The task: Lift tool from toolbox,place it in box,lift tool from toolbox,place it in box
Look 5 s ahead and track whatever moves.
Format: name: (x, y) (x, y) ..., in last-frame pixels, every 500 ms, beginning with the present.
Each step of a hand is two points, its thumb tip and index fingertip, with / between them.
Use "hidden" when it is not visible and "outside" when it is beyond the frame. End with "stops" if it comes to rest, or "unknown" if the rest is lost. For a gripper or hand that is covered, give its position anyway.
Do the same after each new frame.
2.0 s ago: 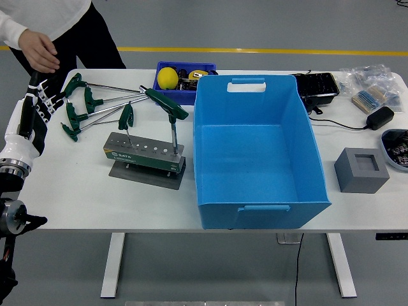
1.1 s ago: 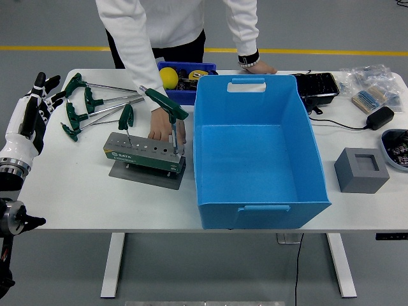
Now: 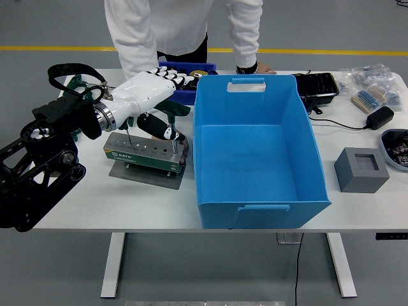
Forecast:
large green T-handle hex key: (168, 117) (168, 117) (168, 117) (168, 117) (168, 117) (168, 117) (168, 115) (169, 106) (173, 91) (176, 87) (175, 95)
small green T-handle hex key: (126, 123) (126, 123) (126, 123) (126, 123) (126, 123) (126, 123) (126, 123) (127, 119) (127, 111) (127, 113) (127, 116)
grey and green metal tool stand: (145, 160) (145, 160) (145, 160) (145, 160) (145, 160) (145, 160) (145, 160) (147, 157) (150, 148) (155, 146) (152, 148)
white and black robot hand: (184, 138)/(193, 79) (185, 136)/(187, 84) (189, 141)/(191, 107) (183, 135)/(176, 109) (179, 135)/(165, 114) (180, 130)/(158, 115) (182, 121)/(152, 109) (185, 109)/(152, 98) (190, 90)/(155, 80) (191, 86)/(156, 78) (188, 94)/(153, 87)
human hand on the left: (187, 147)/(182, 162) (187, 147)/(182, 162) (187, 147)/(182, 162) (185, 145)/(181, 162) (184, 143)/(181, 162) (184, 143)/(181, 162) (184, 143)/(181, 162) (185, 139)/(180, 155) (187, 129)/(179, 138) (174, 122)/(163, 128) (161, 128)/(166, 129)

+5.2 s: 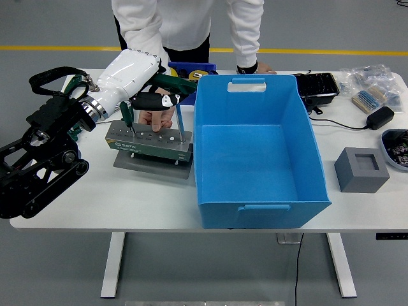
large green T-handle hex key: (174, 99) (170, 89) (170, 81) (169, 68) (168, 60) (199, 77) (238, 119) (230, 147) (194, 162) (203, 156) (203, 156)
small green T-handle hex key: (127, 117) (122, 117) (122, 118) (123, 113) (125, 121) (133, 127) hidden hidden (130, 126) stops
grey and green metal tool stand: (150, 149) (152, 149) (153, 148) (150, 145) (148, 153) (150, 160) stops
white and black robot hand: (187, 98)/(152, 91) (185, 87)/(149, 79) (184, 79)/(146, 71) (182, 65)/(144, 58) (181, 55)/(142, 49) (212, 72)/(174, 64) (252, 115)/(215, 104) (273, 139)/(252, 118) (287, 146)/(289, 110) (245, 124)/(244, 91) (192, 116)/(186, 92)
human hand on the left: (156, 130)/(167, 129) (157, 130)/(168, 130) (158, 130)/(169, 128) (156, 127)/(166, 126) (154, 135)/(163, 135) (154, 136)/(151, 139) (155, 135)/(143, 139) (157, 136)/(145, 141) (159, 138)/(148, 142) (162, 138)/(151, 142) (163, 138)/(153, 142)
human hand on the right: (255, 76)/(272, 76) (255, 76)/(272, 76) (255, 76)/(272, 76) (255, 76)/(272, 76) (255, 76)/(272, 76) (255, 76)/(272, 76) (255, 76)/(272, 76) (255, 76)/(272, 76) (255, 76)/(272, 76) (266, 65)/(270, 72) (250, 97)/(245, 108)

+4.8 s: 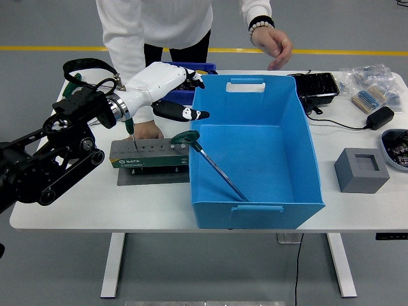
large green T-handle hex key: (203, 156) (203, 156) (245, 146) (244, 164) stops
small green T-handle hex key: (130, 126) (130, 126) (129, 128) (131, 132) (131, 133) (129, 133) (129, 133) (127, 132) (127, 129) (129, 121) (138, 107)
white and black robot hand: (209, 115)/(203, 87) (167, 117)/(161, 100) (152, 135)/(146, 122) (148, 150)/(142, 140) (143, 150)/(136, 142) (141, 150)/(133, 143) (143, 150)/(131, 143) (141, 148)/(127, 142) (141, 145)/(124, 136) (145, 134)/(126, 124) (155, 117)/(133, 109)
human hand on the left: (163, 138)/(153, 142) (163, 138)/(153, 142) (163, 138)/(153, 142) (163, 138)/(153, 142) (163, 138)/(153, 142) (162, 138)/(153, 142) (160, 140)/(149, 142) (156, 138)/(145, 142) stops
human hand on the right: (275, 55)/(269, 69) (211, 159)/(208, 166) (256, 144)/(259, 149) (249, 161)/(252, 166) (247, 163)/(252, 168) (257, 141)/(266, 156) (270, 64)/(282, 76) (281, 46)/(289, 55) (282, 40)/(287, 48) (267, 44)/(271, 51) (258, 39)/(261, 43)

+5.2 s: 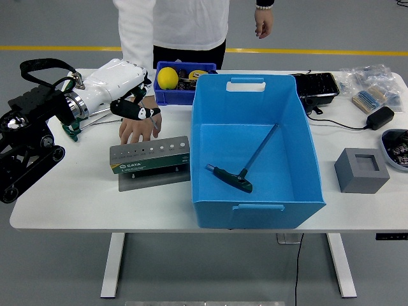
small green T-handle hex key: (143, 101) (173, 93) (213, 117) (239, 143) (250, 171) (255, 184) stops
white and black robot hand: (160, 110)/(136, 103) (192, 103)/(163, 95) (233, 129)/(205, 120) (253, 163)/(238, 150) (248, 148)/(245, 123) (187, 92)/(190, 67) (109, 73)/(122, 64) (87, 83)/(104, 84) (93, 89)/(110, 89) (91, 91)/(108, 93) (90, 92)/(107, 94)
human hand on the left: (156, 136)/(146, 142) (79, 74)/(70, 74) outside outside outside outside outside outside outside outside outside
human hand on the right: (258, 35)/(261, 38) (235, 32)/(239, 31) (161, 23)/(165, 20) outside outside outside outside outside outside outside outside

